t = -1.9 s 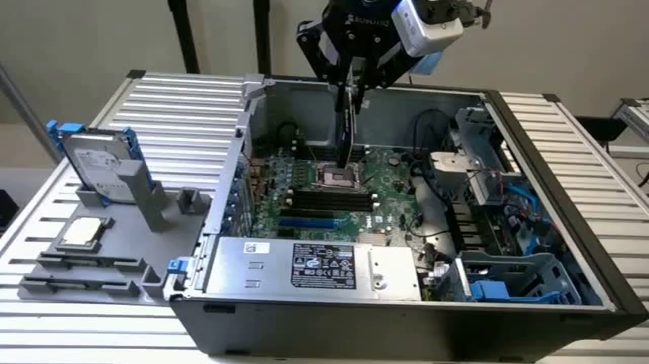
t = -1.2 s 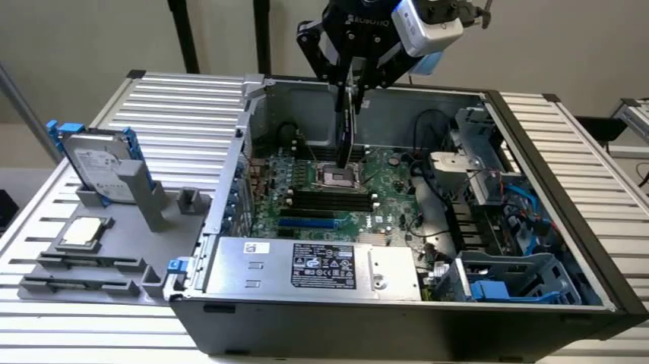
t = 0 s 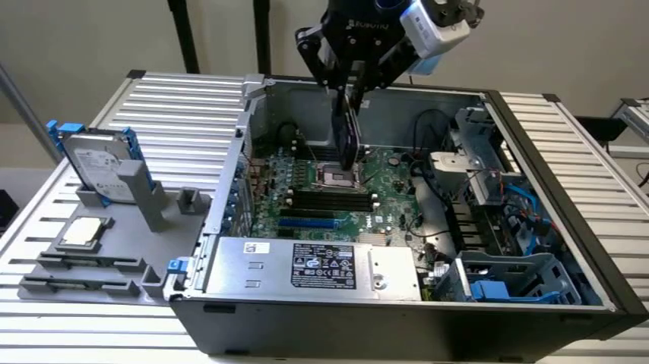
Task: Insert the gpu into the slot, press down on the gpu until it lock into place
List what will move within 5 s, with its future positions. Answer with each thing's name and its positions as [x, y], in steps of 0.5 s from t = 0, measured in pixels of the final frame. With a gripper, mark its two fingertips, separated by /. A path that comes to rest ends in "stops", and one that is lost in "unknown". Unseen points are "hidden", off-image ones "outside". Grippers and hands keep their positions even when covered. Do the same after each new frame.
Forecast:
graphics card with black cooler: [345, 125] [343, 126] [342, 127] [340, 127] [338, 128] [335, 130] [333, 132] [331, 134] [330, 136] [329, 139] [328, 142]
gripper: [350, 111]/[337, 111] [349, 112]/[336, 113] [347, 114]/[335, 116] [346, 116]/[335, 118] [345, 118]/[334, 121] [344, 121]/[333, 124] [343, 123]/[333, 127] [341, 126]/[333, 131] [340, 129]/[332, 135] [339, 132]/[332, 138] [338, 135]/[333, 142]

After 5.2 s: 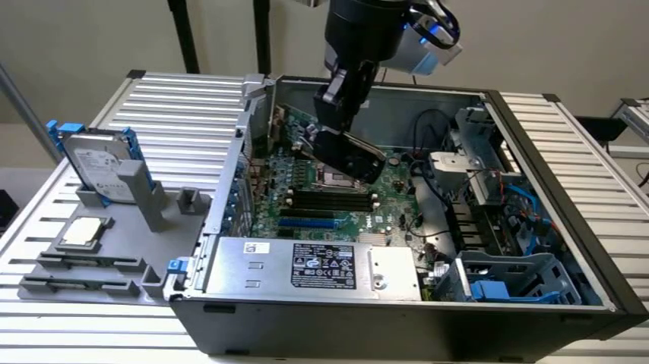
graphics card with black cooler: [328, 144] [328, 147] [328, 150] [328, 153] [327, 157] [327, 161] [327, 165] [324, 170] [321, 176] [318, 181] [315, 187]
gripper: [338, 136]/[333, 143] [337, 139]/[333, 146] [337, 142]/[334, 149] [337, 144]/[336, 152] [342, 146]/[341, 154] [344, 149]/[343, 157] [337, 154]/[337, 162] [330, 159]/[330, 168] [326, 164]/[325, 172] [324, 169]/[323, 177] [323, 176]/[322, 185]

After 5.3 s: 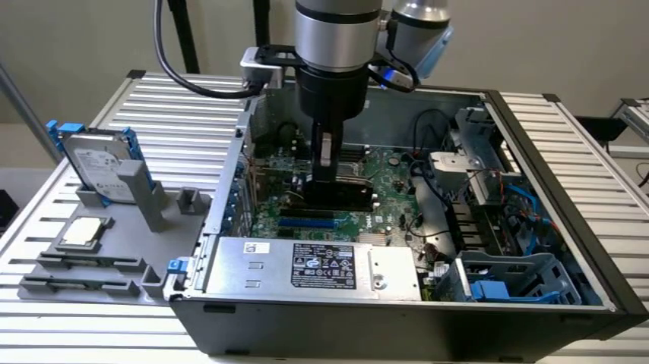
graphics card with black cooler: [313, 190] [312, 193] [310, 196] [309, 198] [307, 199] [305, 201] stops
gripper: [322, 179]/[322, 188] [323, 183]/[322, 192] [322, 187]/[322, 196] [319, 190]/[319, 198] [316, 192]/[316, 200] stops

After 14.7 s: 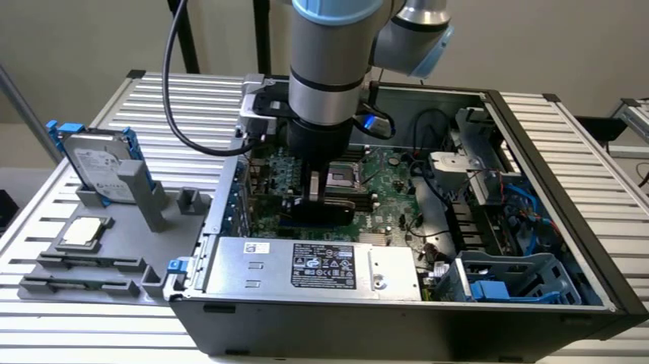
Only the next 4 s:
gripper: [309, 201]/[309, 210] [309, 203]/[309, 211] [309, 204]/[309, 212] [309, 204]/[309, 212] [309, 202]/[309, 214] [309, 197]/[308, 210] [309, 187]/[308, 200] [309, 184]/[309, 187] [309, 185]/[309, 186]

